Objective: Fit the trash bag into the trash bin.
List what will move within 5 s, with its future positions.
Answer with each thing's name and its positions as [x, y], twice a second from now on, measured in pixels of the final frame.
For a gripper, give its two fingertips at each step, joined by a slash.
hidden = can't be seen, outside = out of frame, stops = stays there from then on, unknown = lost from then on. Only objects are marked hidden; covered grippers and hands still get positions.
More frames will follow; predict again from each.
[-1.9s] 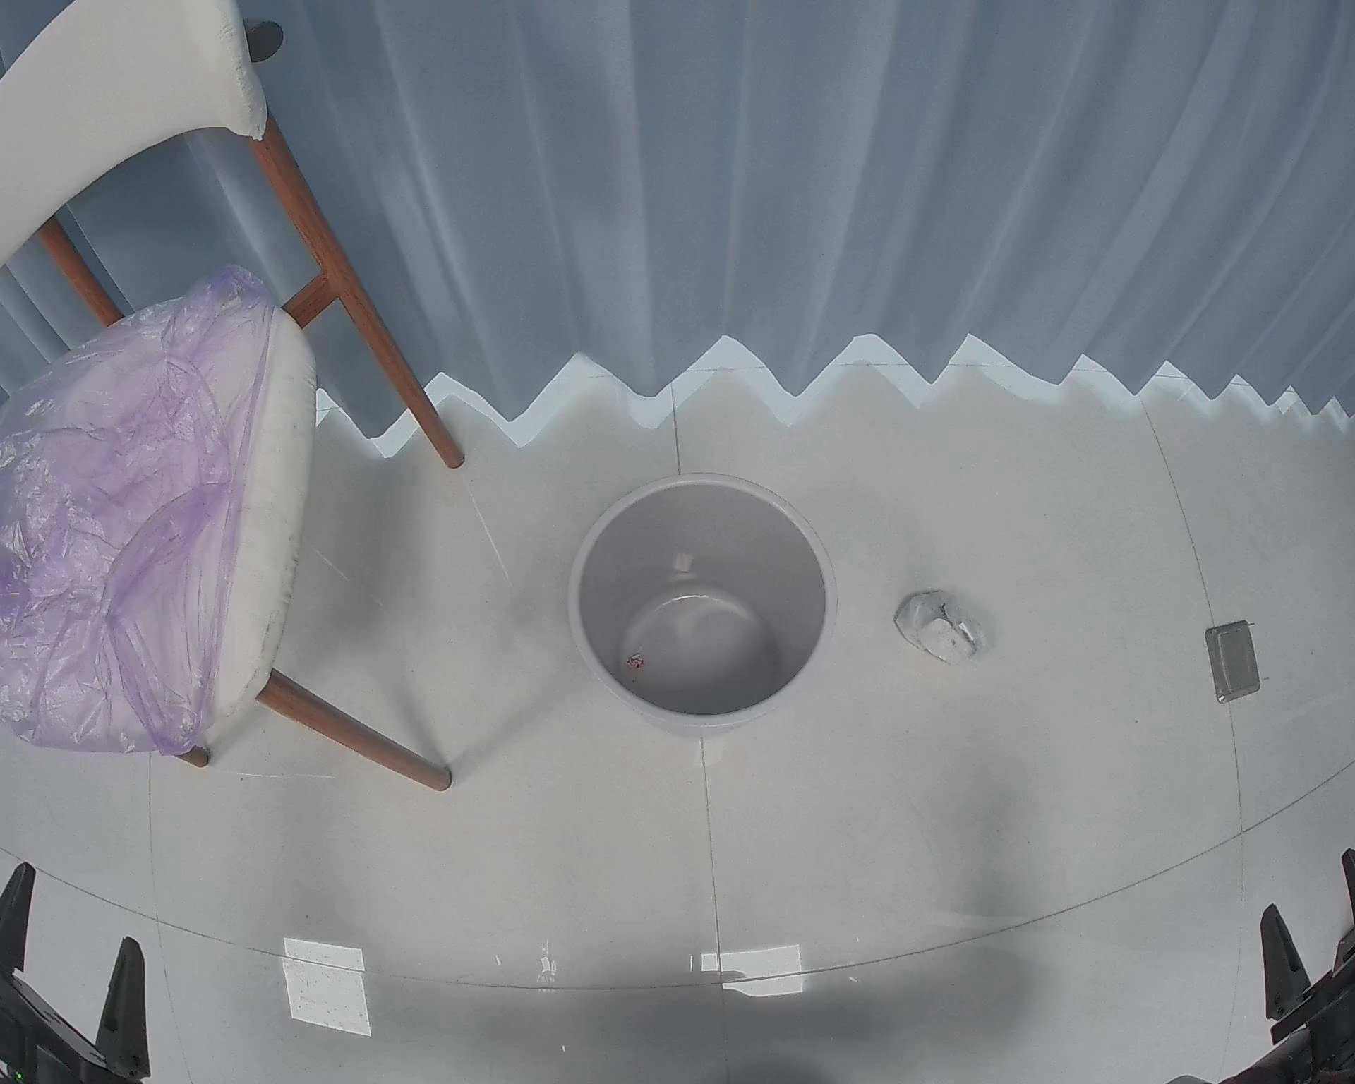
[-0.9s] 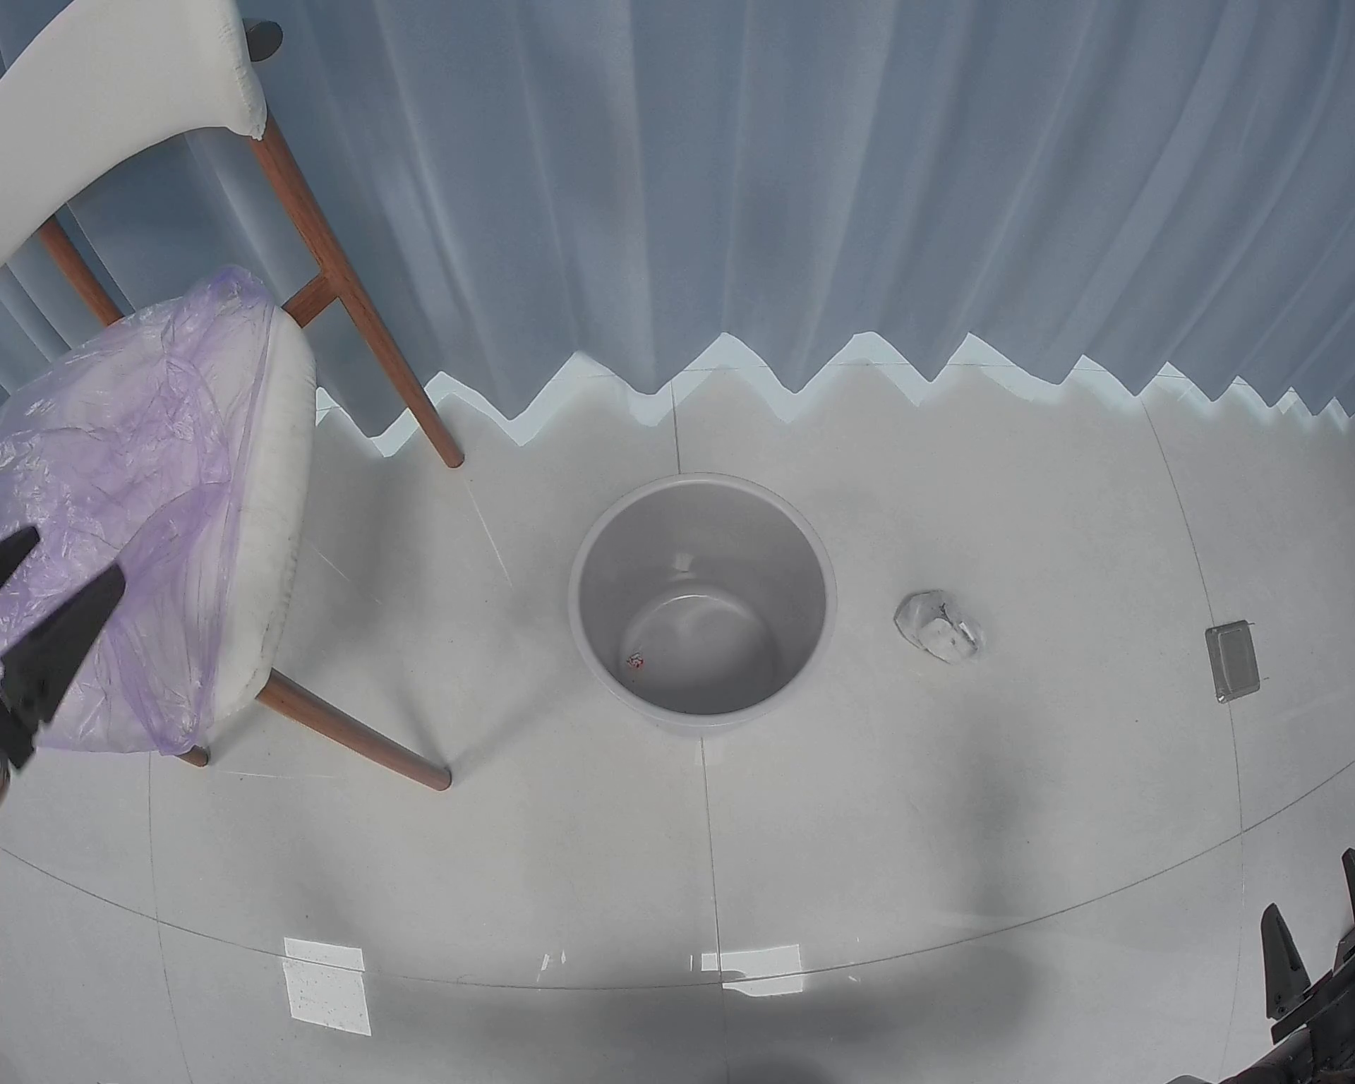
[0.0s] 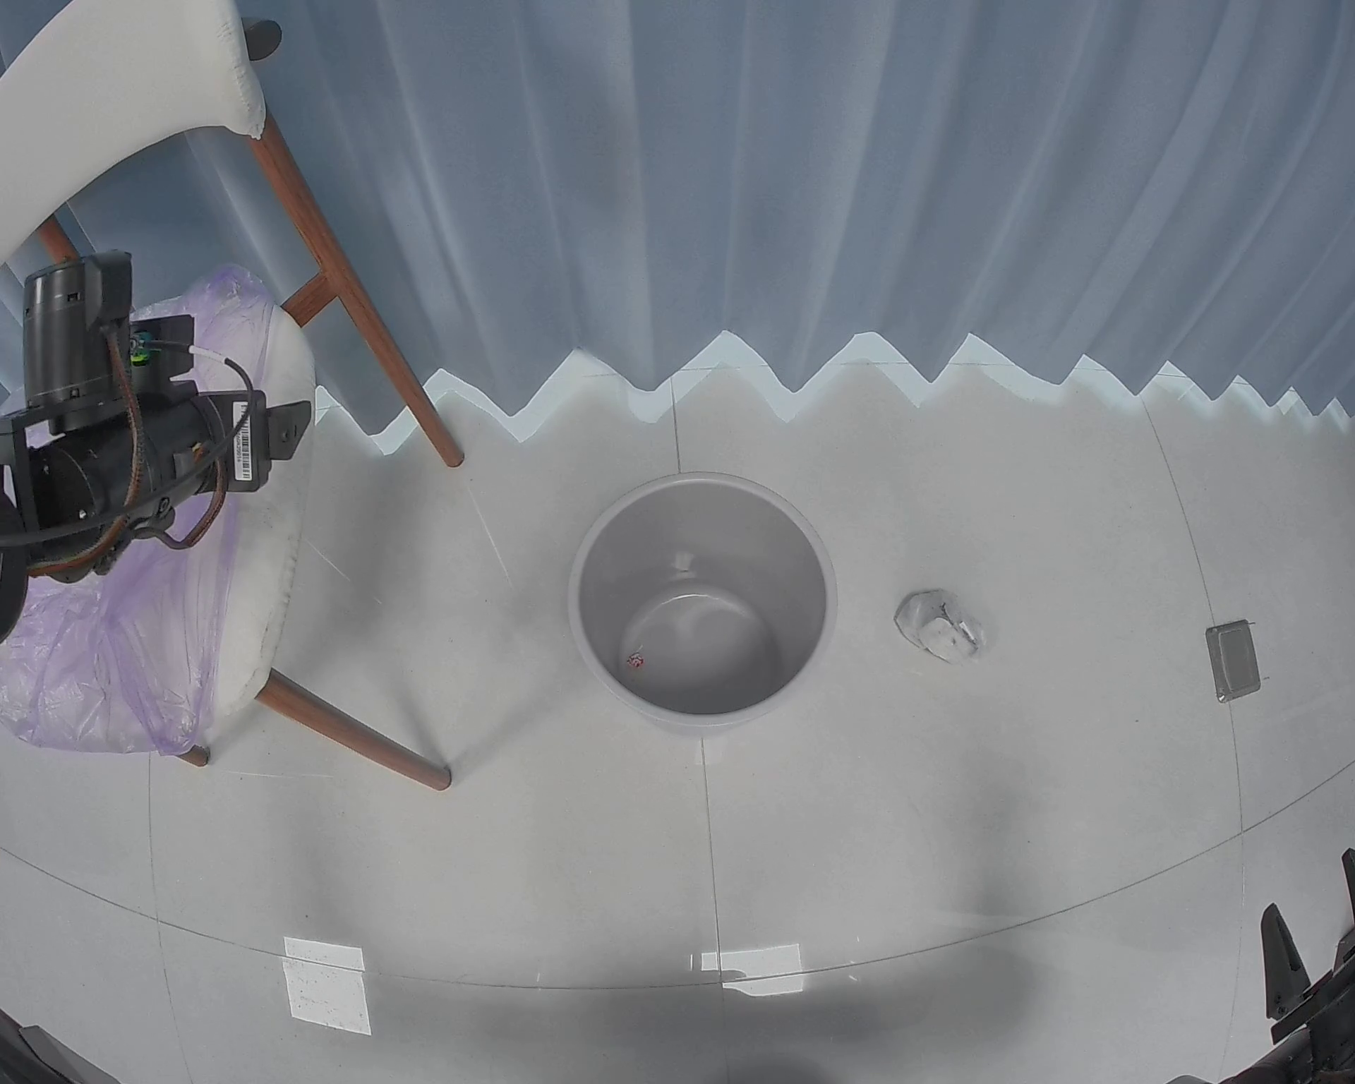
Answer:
translucent purple trash bag: [114, 525] [114, 525] [114, 525] [125, 521] [157, 512] [193, 488] [226, 495] [246, 500] stops
robot's left gripper: [186, 415]/[303, 413] [172, 457]/[283, 459] [183, 479]/[288, 483] [249, 486]/[255, 486] [292, 438]/[297, 435] [352, 283]/[355, 276] [537, 282]/[542, 274] [321, 435]/[327, 437] [337, 413]/[344, 414] [332, 384]/[339, 386] [293, 339]/[300, 340]
robot's right gripper: [1272, 910]/[1345, 860] [1272, 910]/[1345, 860] [1272, 911]/[1345, 860] [1272, 910]/[1345, 860] [1273, 910]/[1345, 860] [1273, 909]/[1346, 860] [1273, 909]/[1346, 860] [1273, 909]/[1346, 860] [1273, 909]/[1345, 860] [1318, 863]/outside [1275, 677]/[1287, 680]

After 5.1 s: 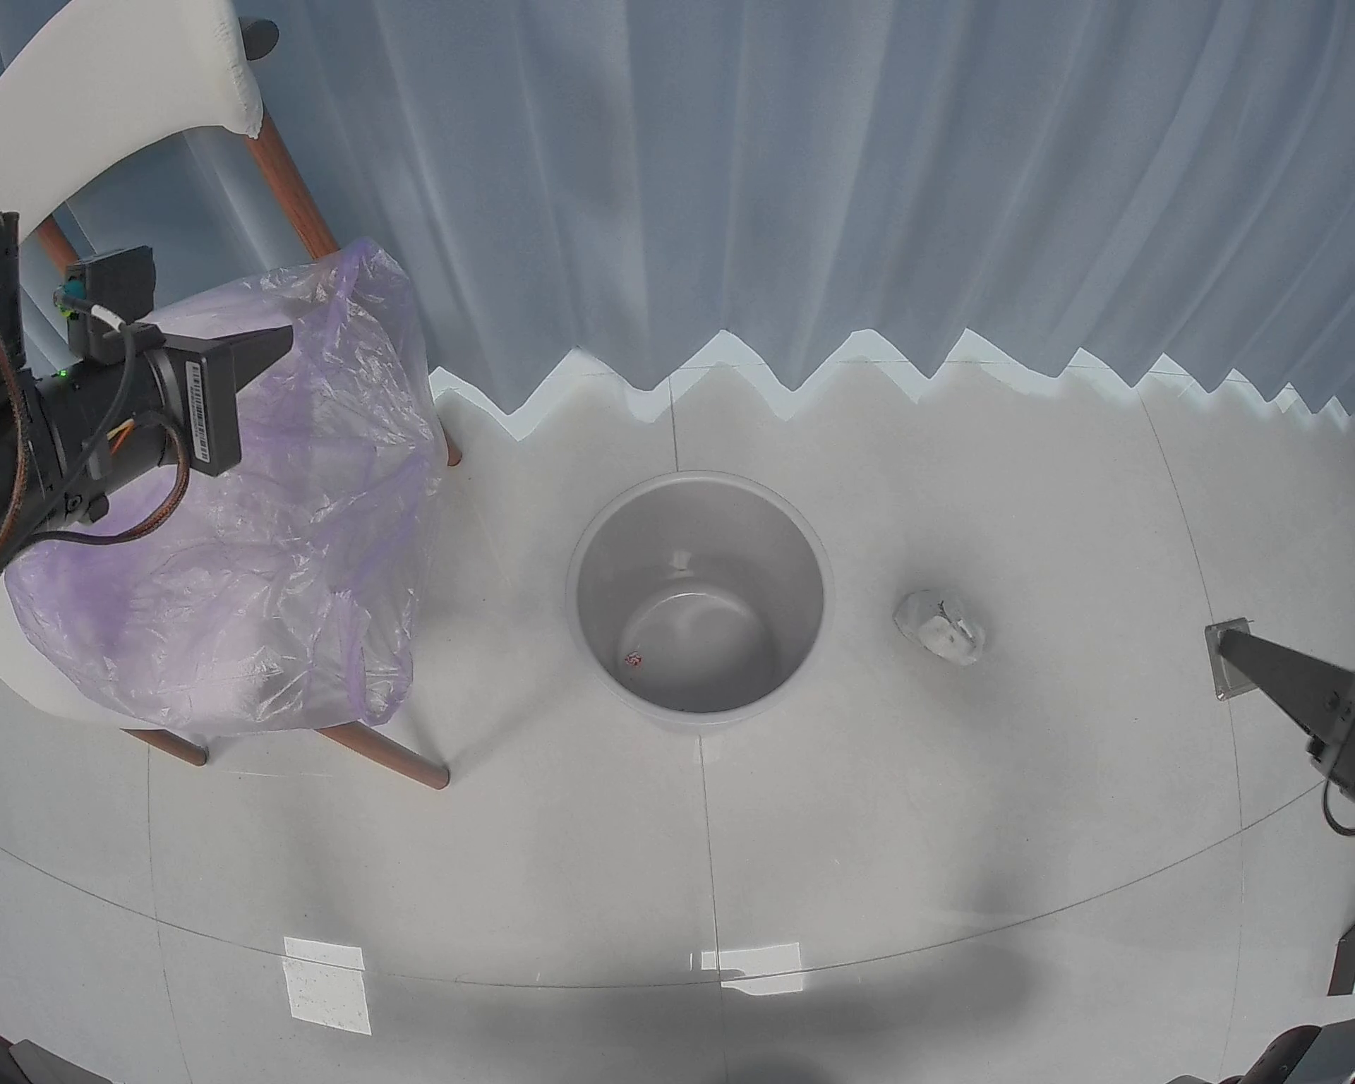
translucent purple trash bag: [239, 502] [269, 502] [364, 508] [434, 512] [434, 517] [434, 517] [469, 508] [529, 495] [684, 464] [839, 432] [939, 427]
robot's left gripper: [279, 336]/[287, 337] [238, 276]/[245, 276] [244, 247]/[251, 247] [233, 222]/[240, 222] [235, 220]/[243, 219] [231, 219]/[239, 218] [229, 221]/[237, 220] [270, 185]/[278, 183] [396, 153]/[405, 150] [435, 166]/[445, 163] [441, 173]/[451, 171]
robot's right gripper: [1225, 649]/[1237, 665] [960, 517]/[992, 567] [836, 425]/[878, 493] [748, 440]/[801, 491] [672, 461]/[730, 504] [602, 455]/[655, 516] [617, 475]/[619, 479] [754, 328]/[756, 334] [980, 193]/[980, 201] [1086, 217]/[1086, 222] [1120, 215]/[1121, 220]

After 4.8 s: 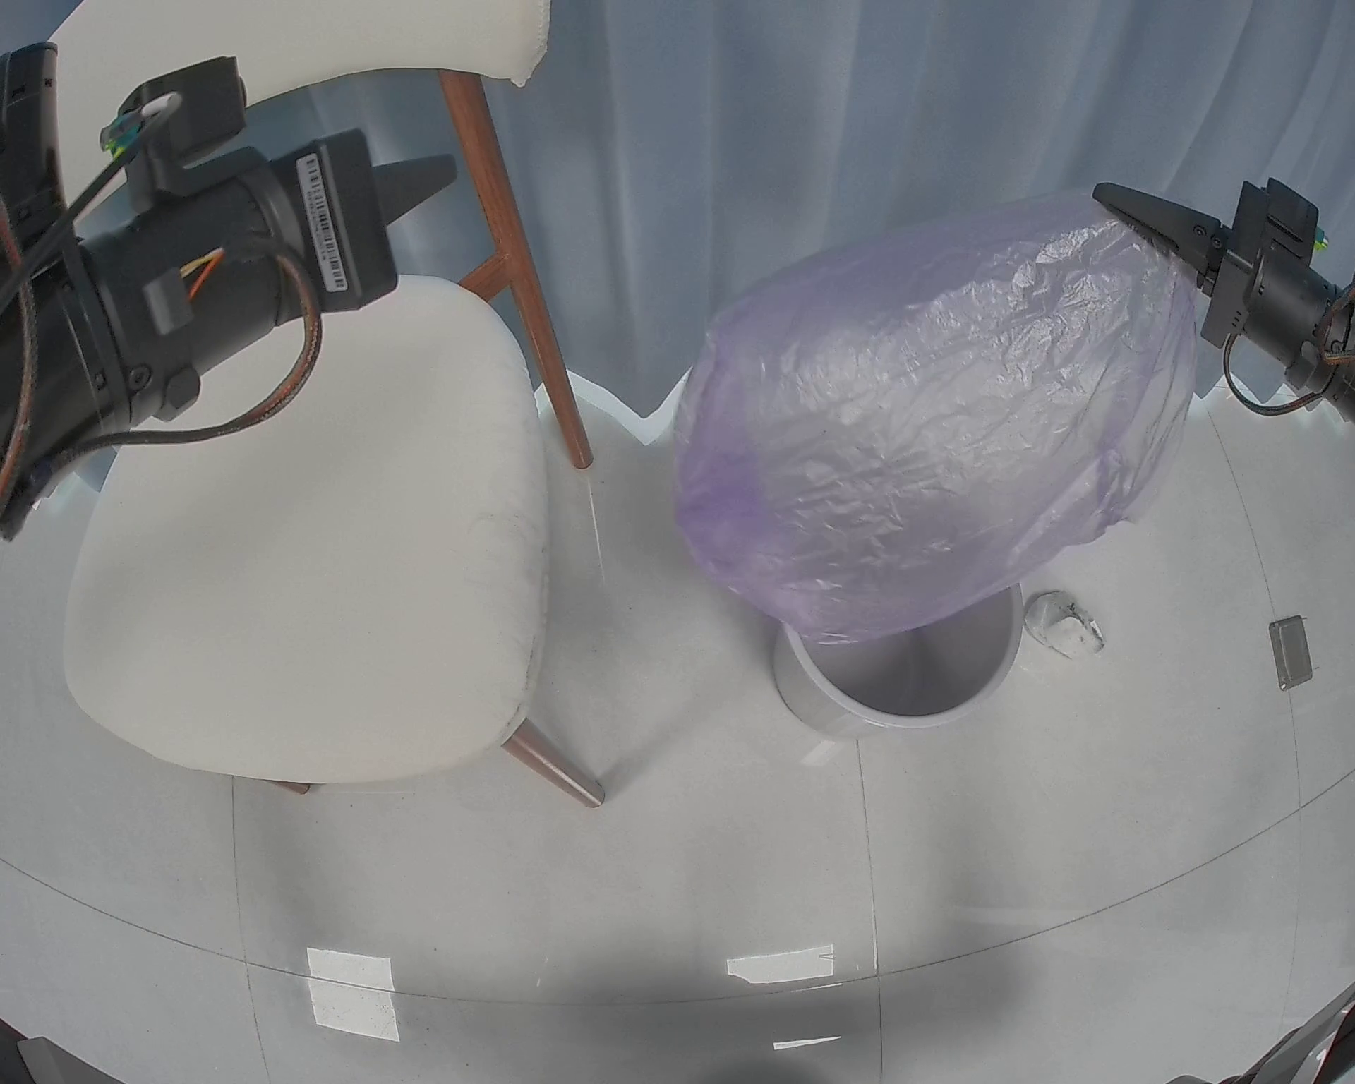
translucent purple trash bag: [932, 413] [949, 448] [967, 483] [980, 516] [991, 546] [985, 553] [979, 560] [965, 567] [864, 576] [777, 580] [777, 585]
robot's left gripper: [439, 170]/[448, 168] [450, 181]/[459, 179] [466, 226]/[476, 224] [457, 335]/[466, 335] [423, 392]/[430, 393] [569, 441]/[576, 441] [718, 455]/[726, 457] [740, 441]/[749, 442] [746, 425]/[754, 426] [730, 424]/[738, 427] [783, 548]/[788, 554]
robot's right gripper: [1104, 199]/[1104, 204] [1125, 282]/[1127, 284] [1016, 420]/[1019, 419] [864, 484]/[869, 483] [856, 691]/[861, 688] [824, 777]/[854, 754] [811, 771]/[894, 715] [879, 629]/[957, 605] [990, 444]/[1048, 479] [1096, 541]/[1147, 599] [1141, 538]/[1182, 590]

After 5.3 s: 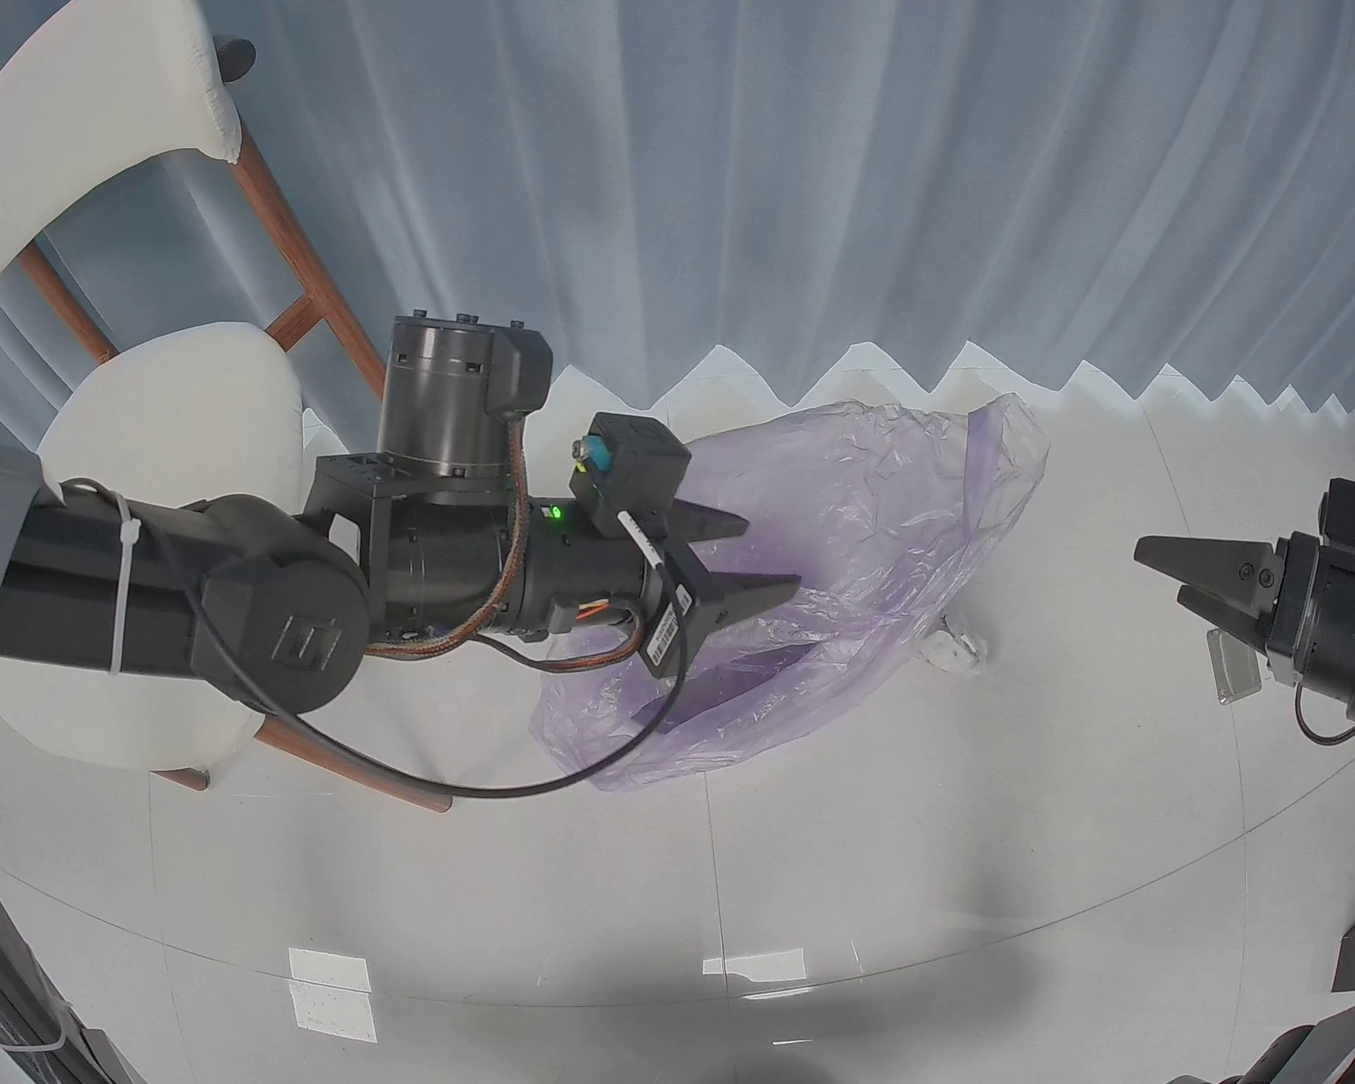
translucent purple trash bag: [777, 589] [777, 589] [777, 589] [756, 582] [745, 614] [727, 625] [702, 633] [667, 639] [671, 636] stops
robot's left gripper: [742, 525]/[792, 583] [716, 490]/[794, 612] [752, 534]/[791, 596] [711, 476]/[716, 480] [619, 537]/[625, 541] [582, 527]/[589, 531] [520, 596]/[526, 599] [487, 519]/[493, 520] [694, 520]/[701, 519] [602, 543]/[608, 542] [547, 552]/[551, 550]
robot's right gripper: [1144, 559]/[1185, 604] [1132, 582]/[1171, 621] [1129, 604]/[1169, 638] [1081, 637]/[1136, 650] [952, 591]/[1029, 604] [863, 567]/[951, 584] [799, 634]/[805, 634] [734, 614]/[740, 614] [859, 562]/[865, 562] [844, 593]/[849, 594] [798, 594]/[803, 595]

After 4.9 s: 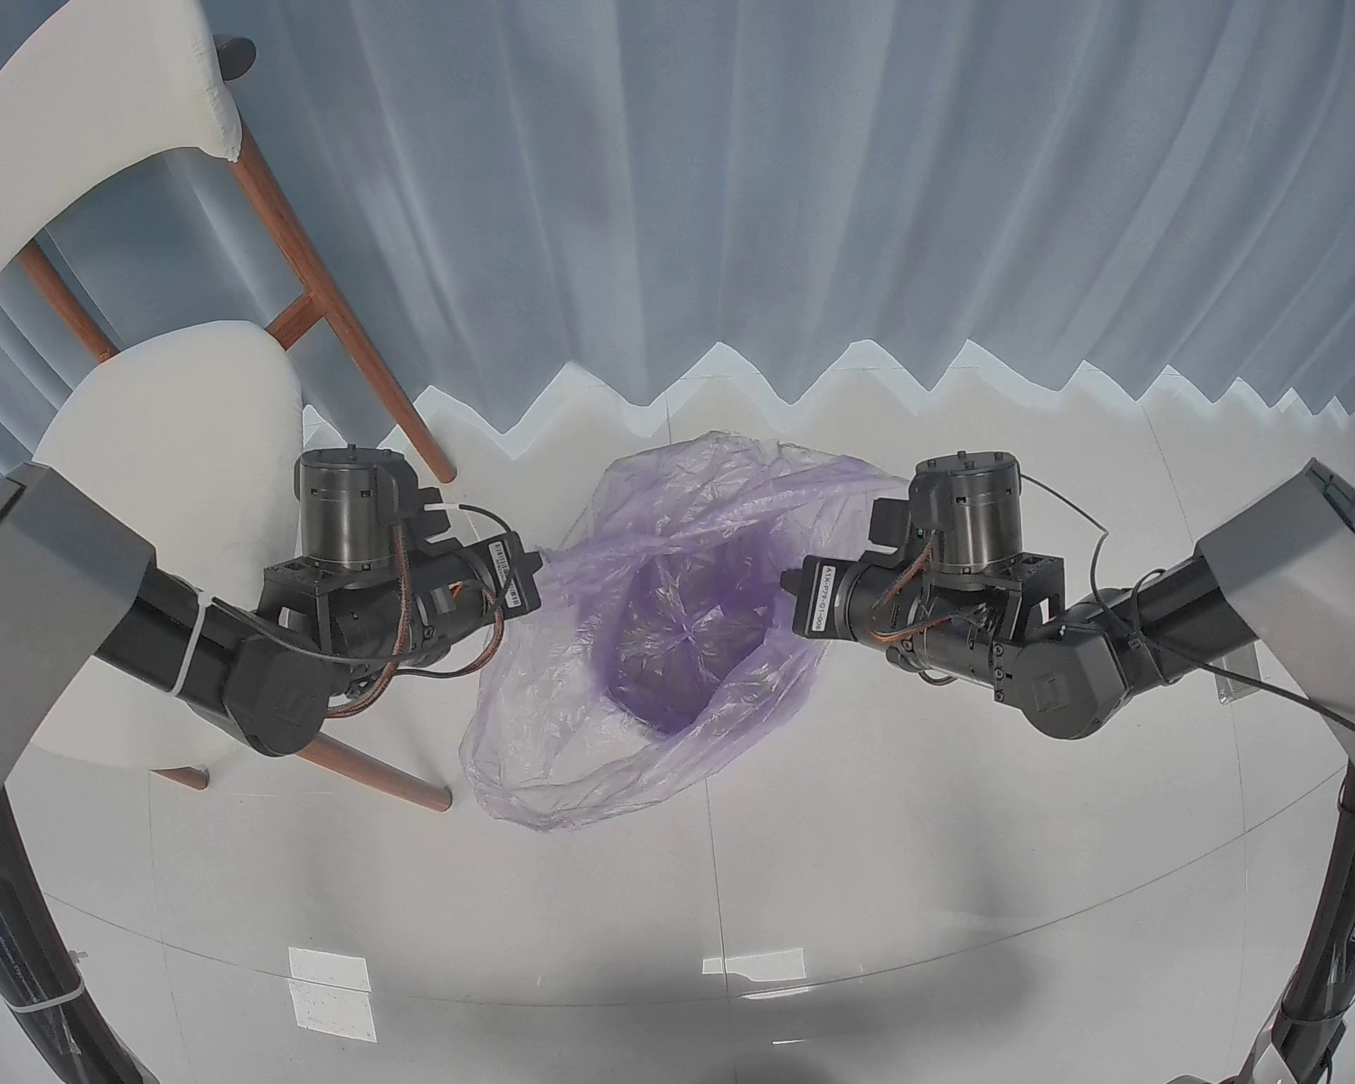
translucent purple trash bag: [677, 629] [691, 633] [702, 624] [706, 617] [710, 607] [711, 612] [713, 617] [710, 635] [705, 655] [701, 675] [707, 666]
robot's left gripper: [533, 562]/[538, 561] [555, 569]/[560, 567] [547, 544]/[552, 542] [566, 532]/[571, 530] [585, 547]/[591, 546] [570, 534]/[575, 532] [576, 529]/[581, 528] [574, 547]/[579, 546] [559, 569]/[565, 568] [527, 568]/[533, 568] [536, 539]/[542, 539]
robot's right gripper: [788, 583]/[793, 584] [820, 594]/[825, 595] [851, 605]/[857, 605] [839, 567]/[844, 568] [849, 625]/[854, 625] [834, 619]/[838, 619] [810, 657]/[885, 670] [782, 683]/[843, 701] [788, 806]/[793, 806] [789, 826]/[794, 826] [767, 796]/[850, 800]

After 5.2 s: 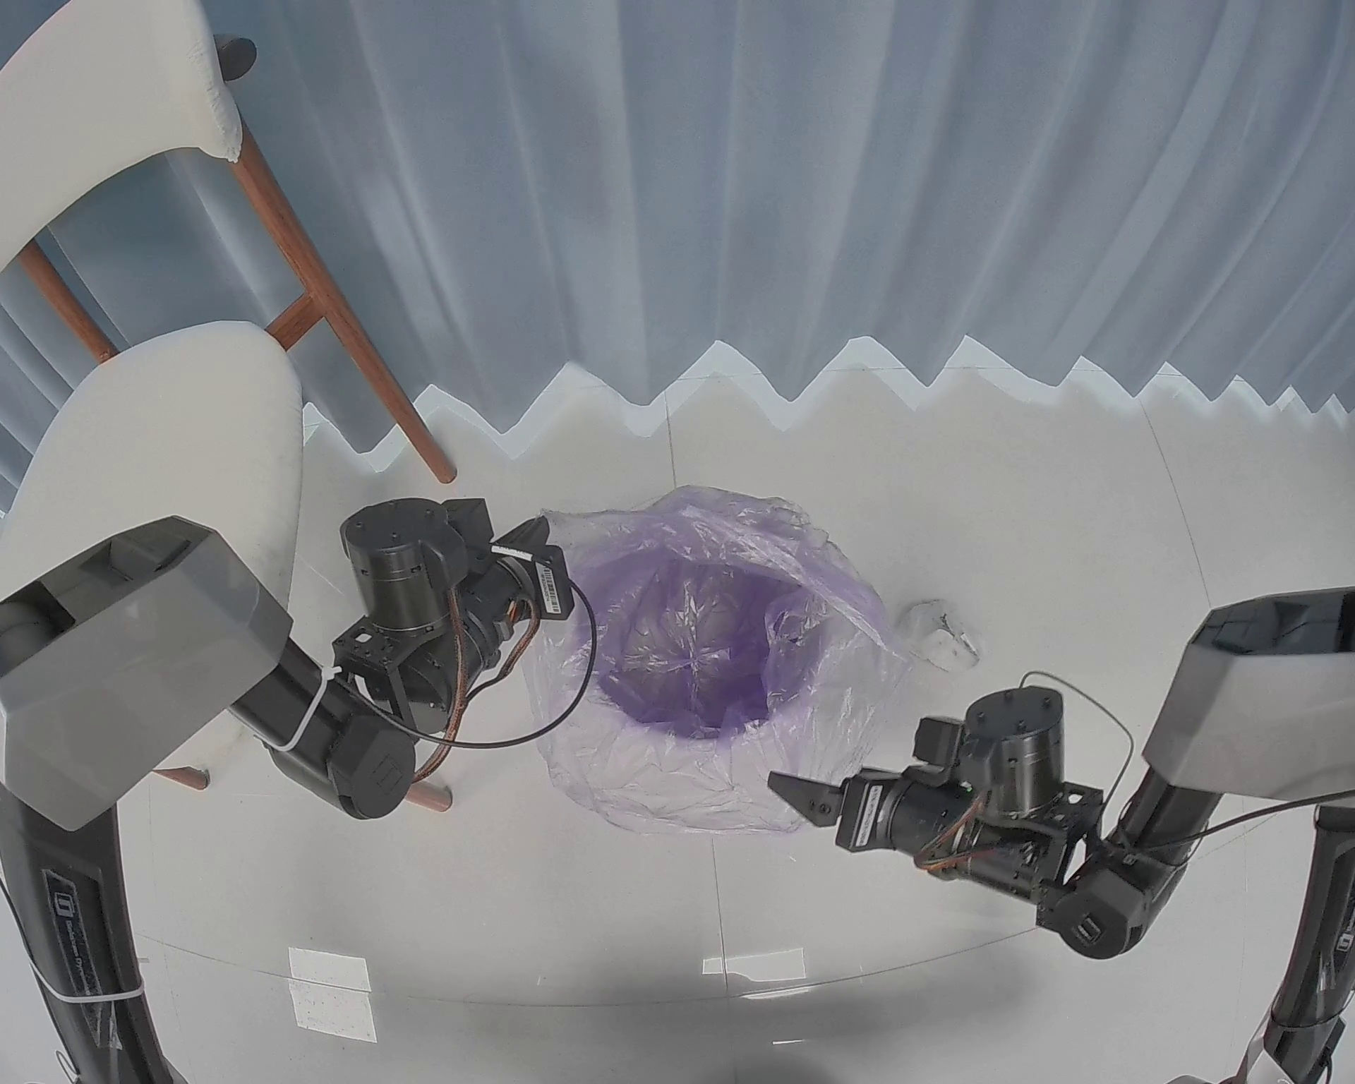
translucent purple trash bag: [709, 663] [705, 660] [694, 679] [691, 699] [698, 688] [705, 677] [708, 686] stops
robot's left gripper: [538, 524]/[543, 524] [553, 494]/[558, 494] [563, 476]/[569, 476] [555, 530]/[561, 530] [573, 505]/[579, 505] [537, 551]/[541, 551] [526, 551]/[543, 551] [473, 530]/[565, 507] [470, 495]/[512, 397] [499, 632]/[579, 555] [529, 670]/[650, 671]
robot's right gripper: [779, 778]/[866, 775] [831, 663]/[915, 667] [828, 634]/[912, 639] [874, 632]/[880, 632] [879, 593]/[884, 594] [858, 624]/[862, 625] [837, 646]/[891, 651] [846, 628]/[919, 644] [888, 636]/[958, 657] [902, 634]/[973, 656] [905, 629]/[977, 652]

